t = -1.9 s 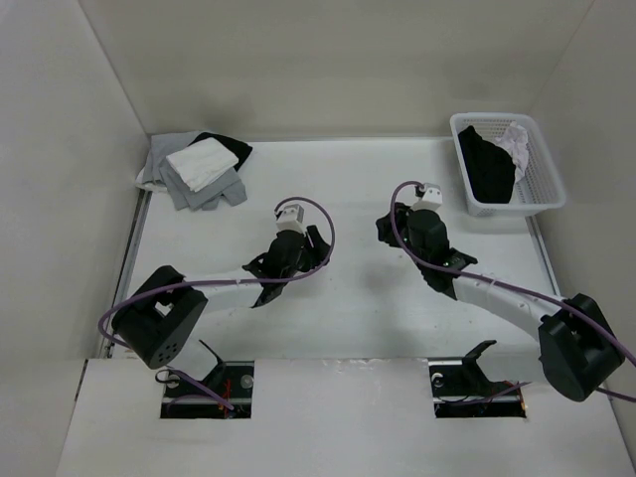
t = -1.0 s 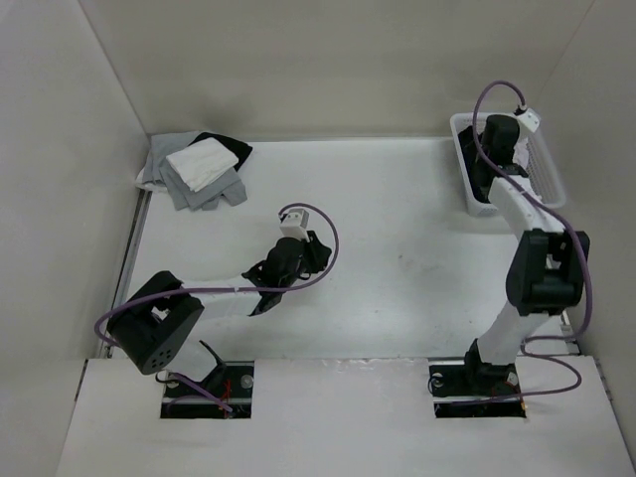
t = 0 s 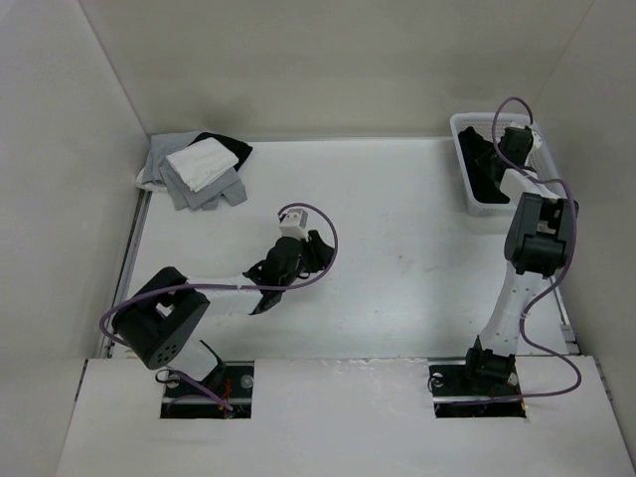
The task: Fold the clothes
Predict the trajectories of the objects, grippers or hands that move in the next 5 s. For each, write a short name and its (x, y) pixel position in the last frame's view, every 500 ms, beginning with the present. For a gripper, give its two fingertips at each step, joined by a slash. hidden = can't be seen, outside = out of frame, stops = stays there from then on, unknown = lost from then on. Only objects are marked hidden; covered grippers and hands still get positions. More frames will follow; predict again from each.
black tank top: (488, 167) (426, 213) (366, 253) (332, 252) (334, 250) (335, 248) (333, 247) (321, 233) (328, 230) (341, 230) (357, 249)
robot's left gripper: (320, 249)/(333, 249) (323, 249)/(334, 249) (274, 218)/(285, 214) (262, 234)/(272, 230) (270, 283)/(278, 281) (268, 310)/(282, 305) (280, 295)/(283, 294) (278, 212)/(280, 211) (278, 189)/(281, 189) (288, 189)/(290, 189) (251, 193)/(254, 192)
robot's right gripper: (481, 161)/(481, 161) (490, 107)/(490, 107) (416, 157)/(416, 157) (370, 180)/(373, 182) (358, 239)/(358, 239) (359, 274)/(361, 275) (359, 282)/(366, 283) (353, 289)/(363, 290) (362, 238)/(371, 244) (377, 218)/(377, 218) (413, 168)/(413, 168)

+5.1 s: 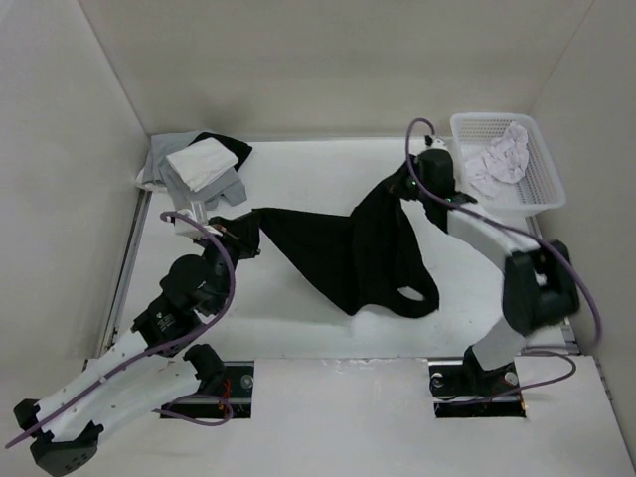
black tank top: (359, 252) (339, 241) (324, 234) (324, 234) (324, 234) (335, 239) (333, 209) (329, 191) (322, 163) (314, 174) (313, 206)
robot's left gripper: (255, 211)/(257, 211) (243, 230)/(246, 228) (246, 240)/(248, 239) (249, 240)/(251, 239) (249, 240)/(251, 238) (248, 237)/(250, 236) (221, 182)/(223, 180) (127, 141)/(129, 141) (226, 112)/(228, 110) (197, 53)/(200, 51) (217, 186)/(219, 184)
robot's right gripper: (384, 179)/(384, 179) (367, 173)/(369, 174) (353, 279)/(359, 280) (346, 275)/(350, 276) (346, 273)/(347, 273) (352, 269)/(352, 269) (443, 193)/(443, 193) (494, 134)/(494, 134) (423, 80)/(423, 80) (435, 30)/(435, 30) (420, 197)/(420, 197)

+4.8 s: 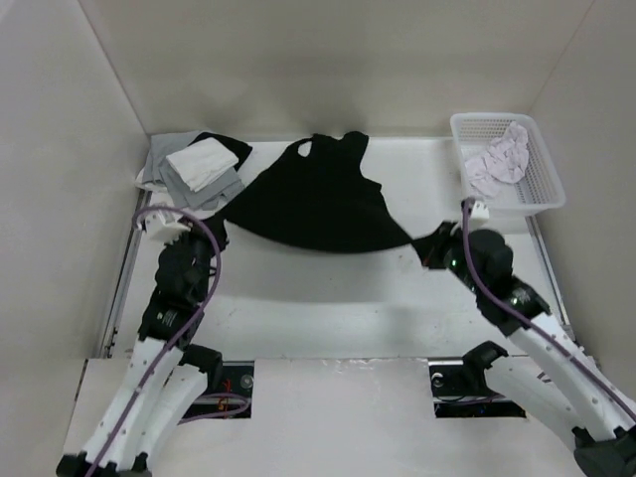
black tank top: (315, 202) (308, 216) (302, 230) (306, 207) (306, 205) (306, 205) (306, 205) (306, 205) (316, 241) (319, 256) (321, 238)
robot's left gripper: (216, 214)/(218, 213) (220, 266)/(222, 265) (219, 187)/(221, 185) (230, 191)/(236, 184) (217, 252)/(224, 238) (227, 246)/(229, 241) (227, 244)/(228, 242) (226, 235)/(227, 233) (193, 192)/(194, 191) (223, 198)/(224, 196) (244, 168)/(245, 166)
robot's right gripper: (410, 239)/(410, 239) (386, 309)/(386, 309) (375, 177)/(375, 177) (374, 178)/(377, 180) (374, 242)/(375, 243) (373, 249)/(379, 252) (372, 245)/(376, 249) (376, 240)/(376, 240) (437, 223)/(437, 223) (406, 211)/(406, 211) (396, 177)/(396, 177)

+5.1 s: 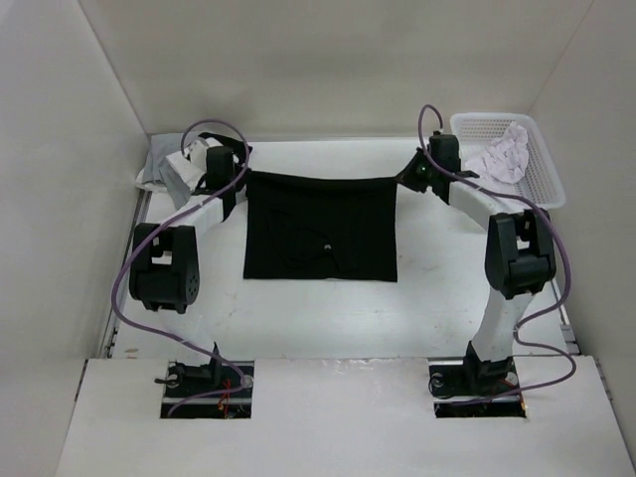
black tank top: (321, 228) (322, 237) (321, 247) (322, 249) (322, 250) (322, 252) (322, 257) (322, 261) stops
robot's left gripper: (244, 171)/(245, 169) (238, 217)/(240, 216) (235, 237)/(237, 235) (227, 248)/(230, 243) (311, 247)/(315, 245) (330, 275)/(334, 273) (331, 278)/(334, 276) (272, 259)/(275, 257) (250, 255)/(253, 252) (295, 266)/(299, 264) (281, 278)/(285, 275)
robot's right gripper: (394, 179)/(394, 179) (403, 220)/(403, 220) (391, 276)/(391, 276) (398, 263)/(406, 268) (396, 262)/(397, 263) (408, 254)/(408, 254) (415, 236)/(415, 236) (336, 240)/(336, 240) (284, 260)/(292, 259) (309, 230)/(309, 230) (305, 238)/(305, 238)

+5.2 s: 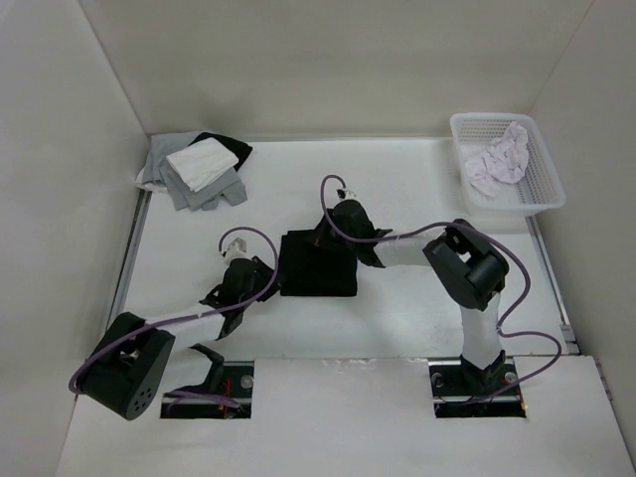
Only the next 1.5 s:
robot's left gripper: (281, 278)/(285, 276) (270, 269)/(276, 265) (239, 262)/(254, 253) (227, 260)/(241, 250)
robot's right gripper: (306, 238)/(306, 238) (309, 224)/(314, 226) (396, 205)/(406, 210) (419, 219)/(430, 227)

